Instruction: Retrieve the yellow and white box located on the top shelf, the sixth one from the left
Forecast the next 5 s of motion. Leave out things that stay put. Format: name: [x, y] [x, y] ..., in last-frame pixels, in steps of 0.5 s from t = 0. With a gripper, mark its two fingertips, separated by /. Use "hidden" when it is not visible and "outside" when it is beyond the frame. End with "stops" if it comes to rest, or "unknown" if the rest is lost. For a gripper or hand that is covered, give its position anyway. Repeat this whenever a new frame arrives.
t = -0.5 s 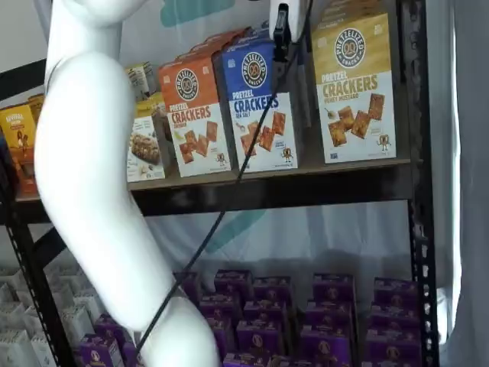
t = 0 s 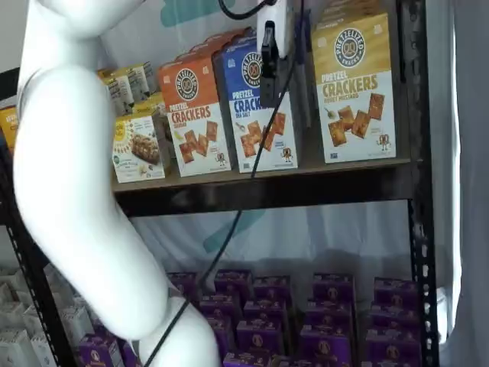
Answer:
gripper: [270, 104]/[280, 86] [284, 108]/[292, 81] [279, 93]/[289, 62] [282, 72]/[293, 32] [295, 56]/[304, 10] [316, 53]/[321, 7] [326, 52]/[330, 12] [328, 49]/[332, 15] [331, 44]/[334, 14] [331, 49]/[334, 20] [333, 50]/[335, 24]

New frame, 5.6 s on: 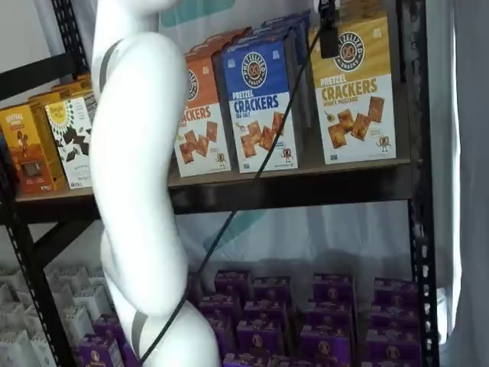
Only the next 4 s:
yellow and white pretzel crackers box: [354, 91] [354, 91] [354, 92] [353, 91] [350, 89] [348, 87] [345, 91] [333, 108] [319, 122]
gripper: [330, 54]/[333, 33] [330, 55]/[332, 35] [329, 56]/[332, 37] [330, 55]/[331, 38] [330, 55]/[332, 38] [325, 50]/[327, 33] [319, 51]/[322, 34] [305, 65]/[309, 49] [290, 80]/[295, 63]

